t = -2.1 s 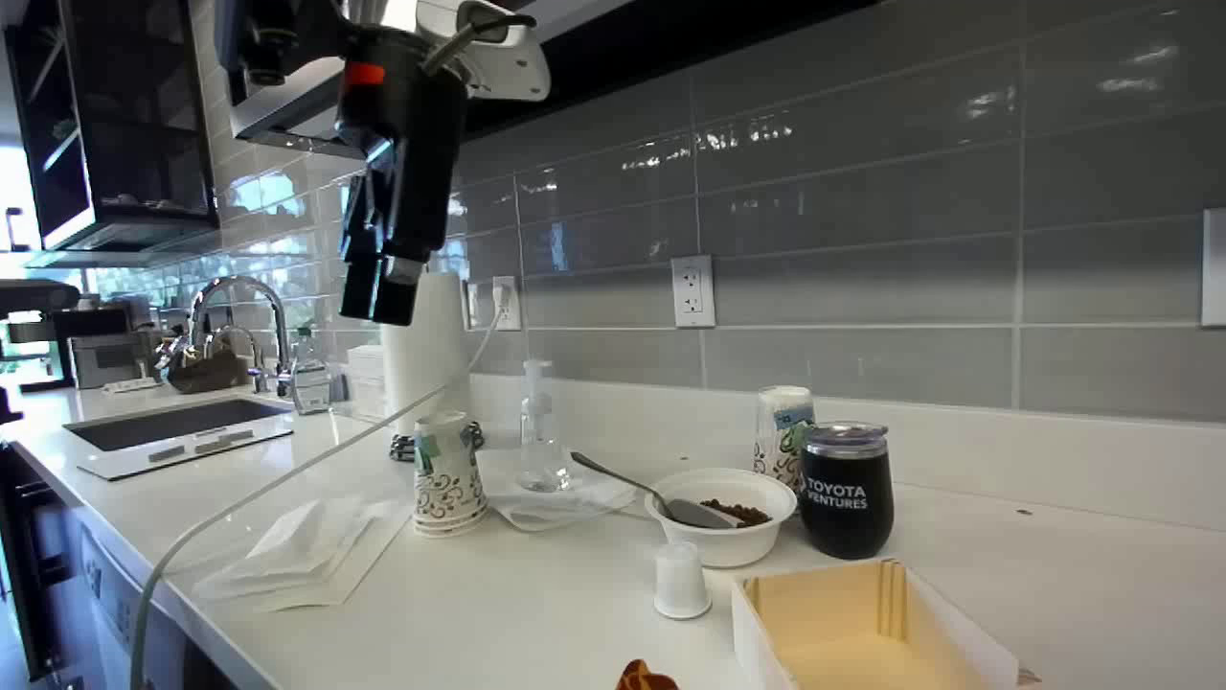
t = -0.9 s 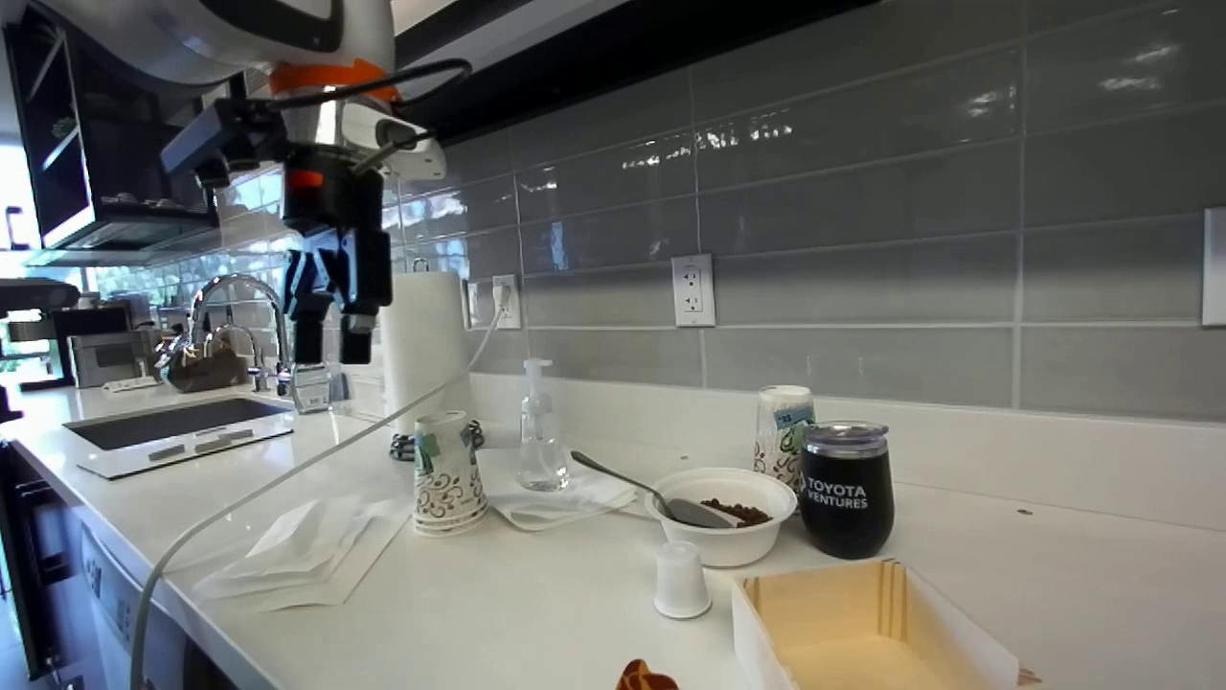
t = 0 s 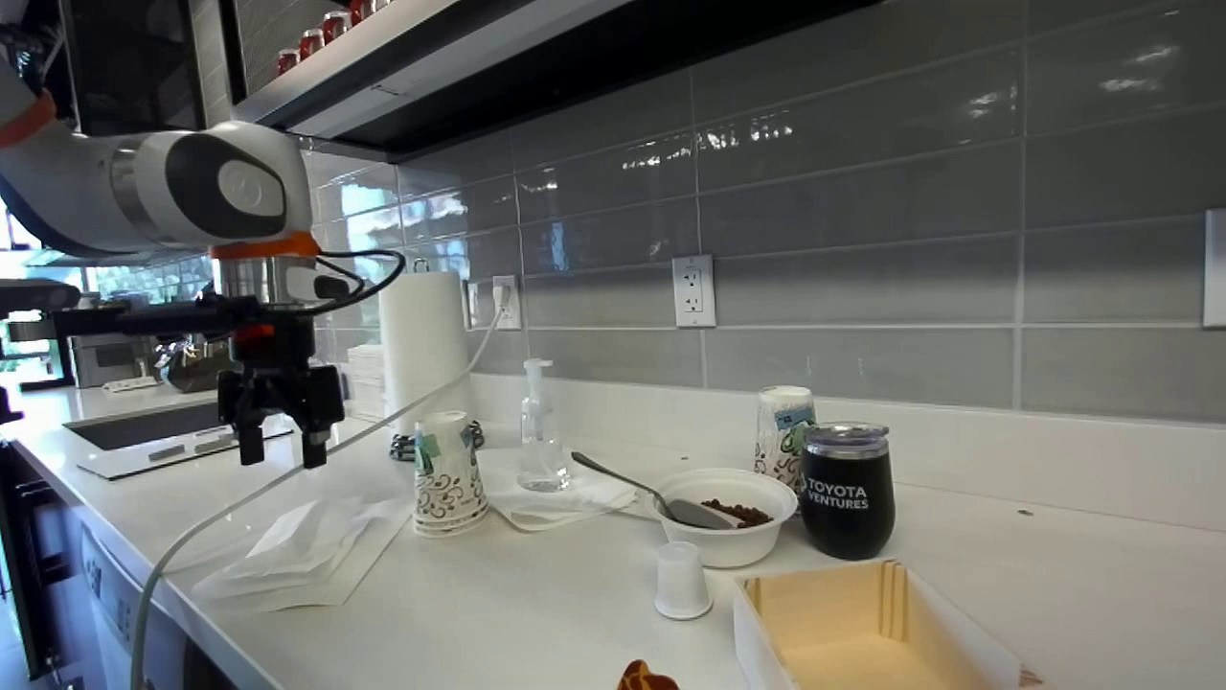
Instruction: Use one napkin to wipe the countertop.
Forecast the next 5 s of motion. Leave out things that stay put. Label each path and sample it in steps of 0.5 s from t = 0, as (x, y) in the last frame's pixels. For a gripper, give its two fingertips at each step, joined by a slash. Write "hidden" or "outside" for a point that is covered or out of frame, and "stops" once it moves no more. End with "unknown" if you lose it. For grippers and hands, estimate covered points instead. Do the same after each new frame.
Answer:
white paper napkin: (287, 550) (287, 550) (287, 551) (283, 550) (272, 530) (289, 501) (347, 484) (422, 485) (480, 505) (529, 537) (551, 537)
gripper: (317, 464)/(258, 462) (312, 523)/(249, 519) (303, 553)/(259, 552) (277, 560)/(273, 560) (267, 545)/(266, 545) (266, 507)/(266, 507) (331, 494)/(331, 494) (407, 493)/(406, 493) (451, 522)/(450, 522) (504, 556)/(503, 556) (553, 557)/(552, 557)

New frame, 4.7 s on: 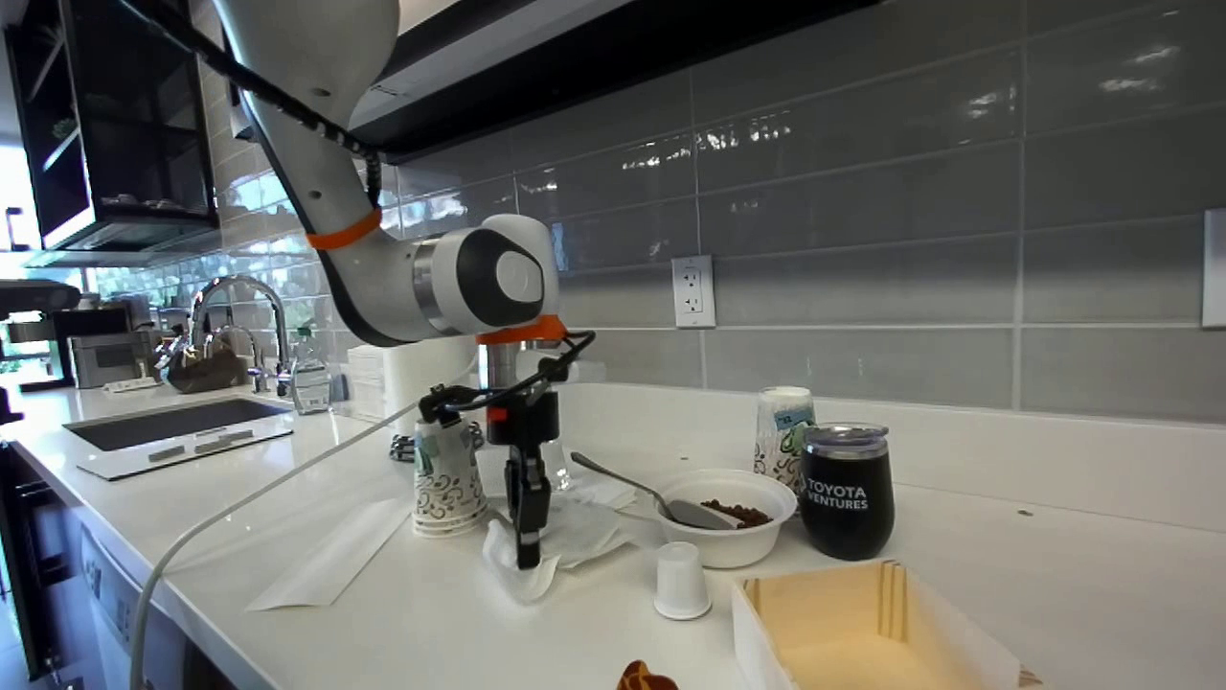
white paper napkin: (550, 546) (552, 529) (552, 514) (550, 518) (580, 532) (583, 532) (567, 545) (552, 559) (543, 562) (546, 547) (514, 553)
gripper: (529, 563)/(529, 563) (563, 549)/(563, 549) (535, 532)/(535, 532) (532, 538)/(532, 538) (568, 551)/(568, 551) (574, 542)/(574, 542) (527, 533)/(527, 533) (500, 561)/(500, 560) (546, 578)/(546, 578) (556, 558)/(556, 557) (498, 560)/(498, 560)

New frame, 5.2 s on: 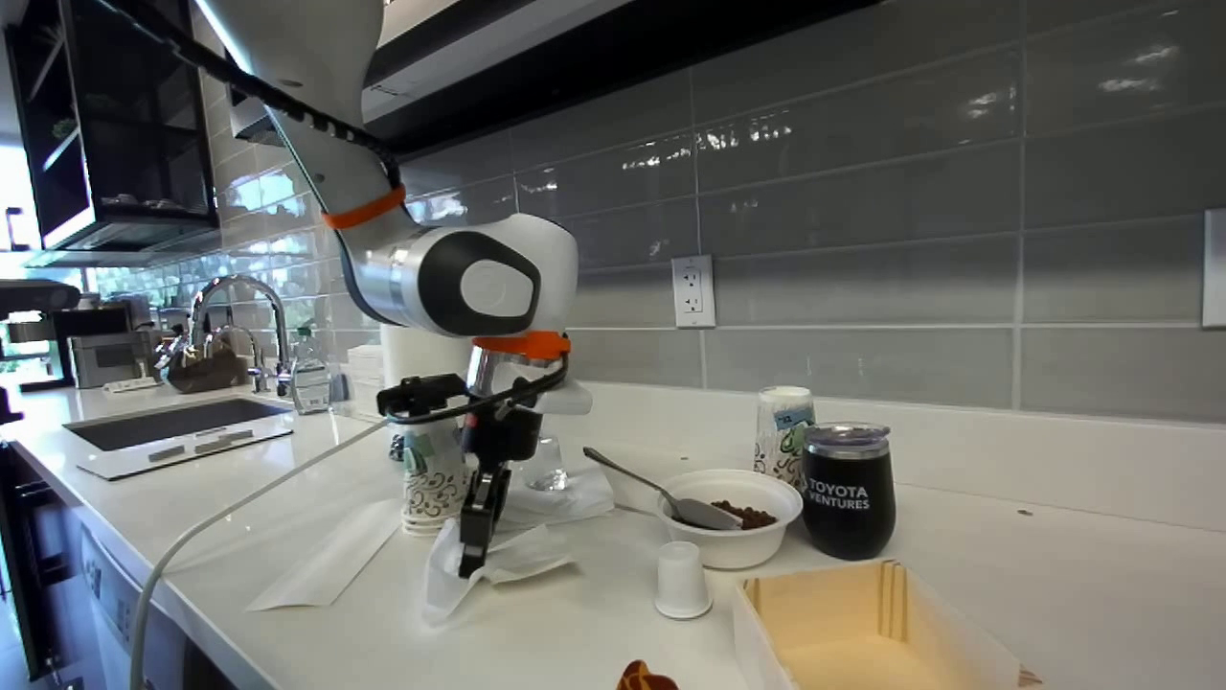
white paper napkin: (488, 562) (507, 601) (580, 596) (516, 571) (452, 546) (441, 580) (516, 630) (505, 643) (480, 651) (394, 609) (373, 575)
gripper: (472, 575)/(472, 574) (497, 611)/(497, 611) (567, 610)/(567, 609) (515, 561)/(515, 560) (433, 560)/(433, 560) (413, 597)/(414, 596) (486, 643)/(487, 642) (512, 688)/(513, 688) (446, 671)/(446, 670) (355, 626)/(355, 626) (345, 598)/(345, 598)

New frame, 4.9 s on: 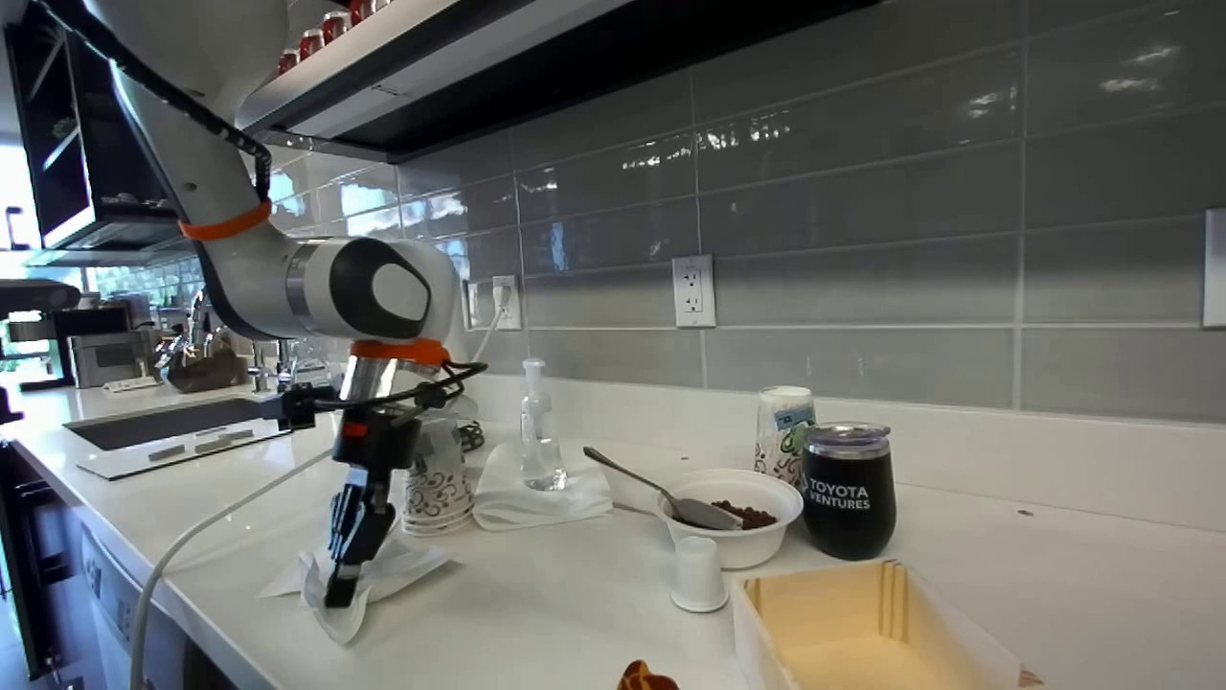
white paper napkin: (366, 577) (416, 564) (484, 604) (552, 601) (553, 567) (494, 535) (443, 540) (360, 530) (280, 510) (264, 508) (290, 535)
gripper: (338, 604)/(338, 603) (396, 583)/(396, 582) (453, 618)/(453, 617) (537, 641)/(537, 640) (535, 563)/(535, 562) (474, 549)/(474, 549) (428, 557)/(428, 556) (339, 548)/(339, 548) (260, 533)/(259, 533) (256, 515)/(256, 516) (299, 517)/(274, 524)

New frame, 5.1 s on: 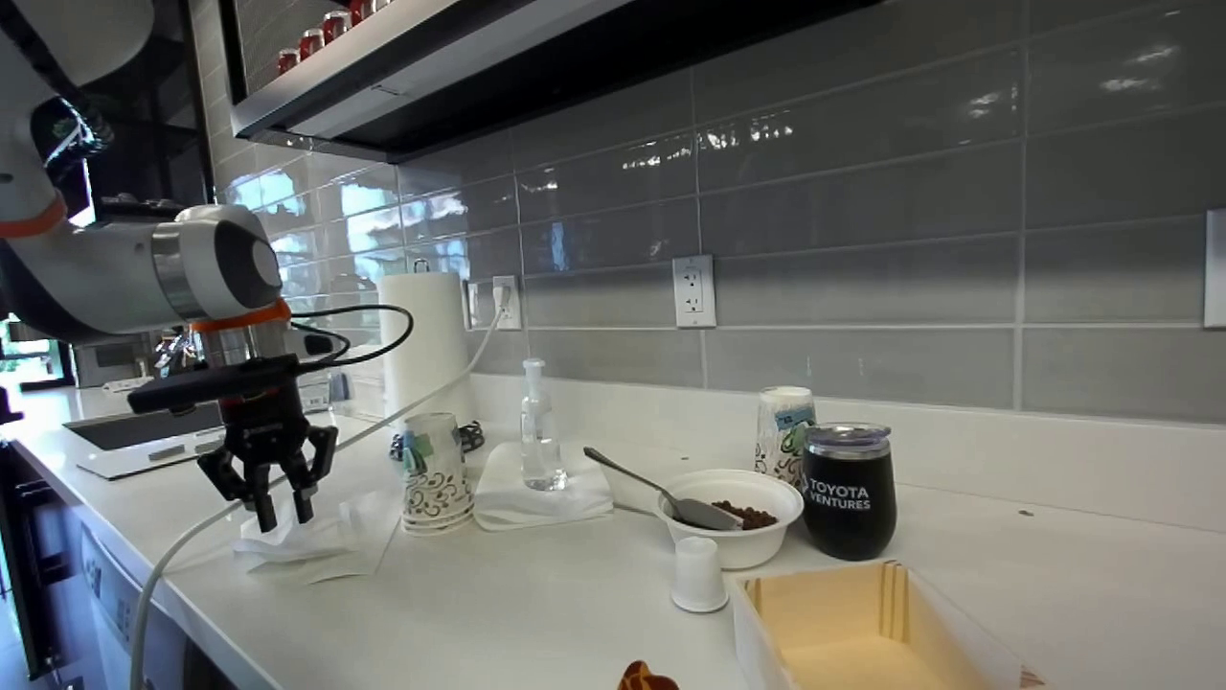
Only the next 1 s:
gripper: (306, 517)/(274, 525) (334, 504)/(258, 523) (332, 491)/(265, 494)

